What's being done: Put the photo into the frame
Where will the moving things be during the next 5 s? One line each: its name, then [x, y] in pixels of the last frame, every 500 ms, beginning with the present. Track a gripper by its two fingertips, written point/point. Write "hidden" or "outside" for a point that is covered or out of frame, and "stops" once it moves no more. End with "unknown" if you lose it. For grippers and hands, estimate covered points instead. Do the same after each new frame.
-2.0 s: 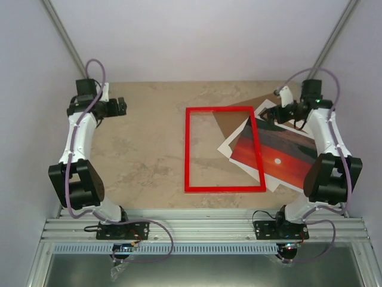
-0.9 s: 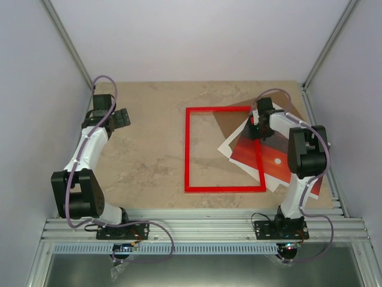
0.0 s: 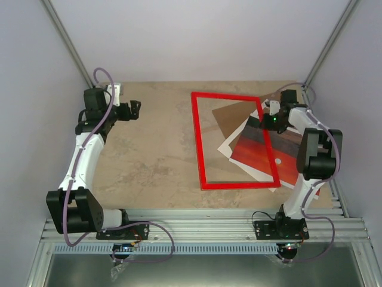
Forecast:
red wooden picture frame: [233, 142] [230, 130] [227, 141] [225, 141] [222, 142] [222, 141] [221, 135] [191, 90] [146, 103] [127, 132] [123, 142]
robot's left gripper: [119, 102]/[140, 103] [143, 82]/[160, 104] [180, 86]/[186, 111] [197, 93]/[201, 110] [206, 102]/[204, 108] [208, 104]/[207, 106] [198, 96]/[197, 101] [150, 77]/[155, 81] [105, 123]/[110, 123] [86, 148]/[91, 147] [80, 157]/[85, 158]
robot's right gripper: [260, 125]/[263, 126] [241, 113]/[242, 114] [228, 122]/[229, 123] [226, 128]/[227, 129] [224, 136]/[225, 137] [223, 136]/[224, 137] [244, 103]/[250, 105] [261, 97]/[270, 96] [251, 109]/[261, 106] [238, 121]/[249, 115] [235, 128]/[245, 121]

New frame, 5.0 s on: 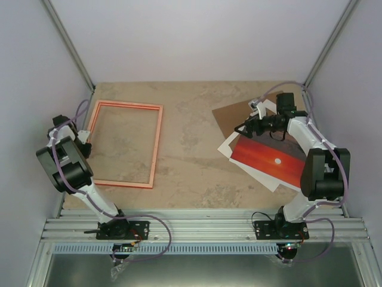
red wooden picture frame: [122, 143] [119, 145] [119, 145] [119, 145] [118, 145] [116, 145] stops
robot's left gripper: [80, 157]/[85, 158] [74, 153]/[89, 154] [141, 122]/[158, 124] [159, 136]/[176, 132] [155, 145]/[172, 140] [163, 143]/[178, 139] [175, 145]/[188, 140] [163, 148]/[179, 142] [158, 149]/[175, 143] [162, 146]/[178, 139] [158, 147]/[175, 139]
robot's right gripper: [235, 129]/[245, 122] [231, 137]/[241, 127] [217, 152]/[226, 138] [209, 158]/[214, 147] [210, 156]/[213, 150] [209, 155]/[212, 151] [205, 154]/[207, 150] [210, 161]/[213, 156] [208, 164]/[214, 157] [203, 163]/[208, 160] [202, 165]/[206, 164]

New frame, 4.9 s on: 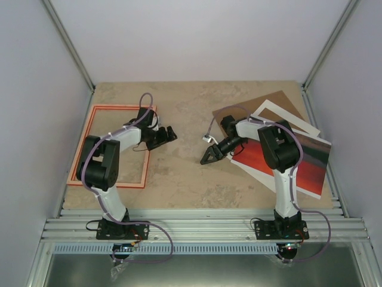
clear plastic sheet: [218, 135] [218, 135] [218, 135] [218, 135] [217, 135] [214, 135] [208, 135] [200, 136] [195, 137] [188, 124] [196, 101]
sunset photo: [283, 154] [283, 154] [284, 154] [284, 154] [284, 154] [283, 154] [281, 154] [279, 154] [277, 153] stops
robot's left gripper: [160, 145]/[176, 138] [158, 149]/[174, 141] [165, 147]/[181, 140] [178, 146]/[190, 139] [182, 146]/[193, 141] [180, 152]/[186, 147] [177, 149]/[182, 144] [173, 151]/[178, 145] [170, 153]/[175, 145] [136, 115]/[146, 102] [119, 137]/[134, 128]
robot's right gripper: [202, 165]/[206, 164] [202, 164]/[206, 165] [202, 165]/[205, 168] [202, 166]/[205, 169] [202, 166]/[205, 169] [203, 163]/[208, 162] [197, 161]/[205, 142] [189, 165]/[195, 148] [189, 153]/[189, 152] [185, 131]/[185, 130] [202, 99]/[202, 98]

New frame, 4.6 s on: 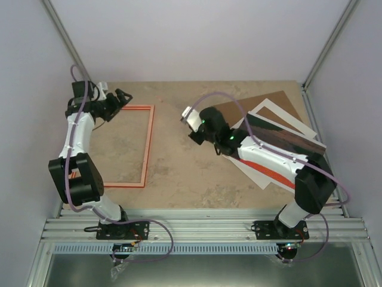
red wooden picture frame: [114, 145] [124, 143] [134, 142] [163, 144] [175, 145] [175, 145] [175, 145] [174, 146] [170, 149] [168, 150] [176, 147]
clear plastic sheet: [186, 120] [199, 94] [212, 68] [222, 61] [213, 58] [193, 64] [167, 94] [165, 119] [165, 121] [167, 122] [184, 117]
robot's left gripper: [120, 110]/[132, 97] [124, 147]/[138, 137] [154, 148]/[166, 141] [194, 144]/[205, 140] [189, 136]/[203, 133] [119, 98]/[137, 97] [74, 110]/[90, 97] [67, 119]/[80, 104] [80, 133]/[91, 118] [114, 151]/[121, 141] [137, 157]/[145, 148]
robot's right gripper: [188, 122]/[189, 122] [210, 90]/[210, 90] [231, 75]/[231, 74] [243, 69]/[243, 69] [237, 71]/[237, 71] [217, 78]/[217, 78] [186, 105]/[186, 105] [173, 118]/[173, 118] [189, 123]/[189, 123] [194, 106]/[194, 107] [218, 97]/[218, 97]

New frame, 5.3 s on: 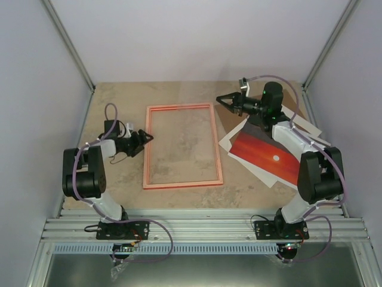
clear plastic sheet: [196, 114] [178, 122] [169, 130] [174, 137] [179, 142] [181, 143] stops
robot's left gripper: [143, 147]/[152, 137] [78, 121]/[91, 106] [74, 131]/[87, 114] [84, 136]/[95, 120] [85, 138]/[96, 122] stops
robot's right gripper: [217, 99]/[217, 99] [177, 100]/[177, 100] [180, 131]/[180, 131] [190, 129]/[190, 129] [197, 134]/[197, 134] [200, 134]/[200, 134] [201, 134]/[201, 134] [202, 135]/[202, 136] [201, 132]/[201, 132] stops

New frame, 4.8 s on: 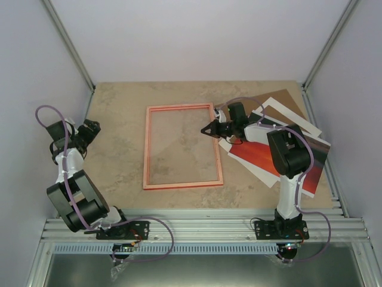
robot's left gripper: [87, 139]/[98, 123] [87, 139]/[98, 124] [87, 139]/[98, 124] [88, 140]/[98, 124] [92, 140]/[103, 125] [93, 140]/[104, 125] [93, 140]/[104, 125] [93, 140]/[104, 125] [97, 141]/[108, 127] stops
robot's right gripper: [202, 131]/[202, 131] [203, 132]/[203, 132] [204, 132]/[204, 132] [204, 133]/[204, 133] [201, 131]/[201, 131] [198, 131]/[202, 133] [197, 130]/[205, 133] [198, 132]/[205, 133] [197, 129]/[200, 129] [195, 131]/[201, 131] [200, 130]/[211, 130]

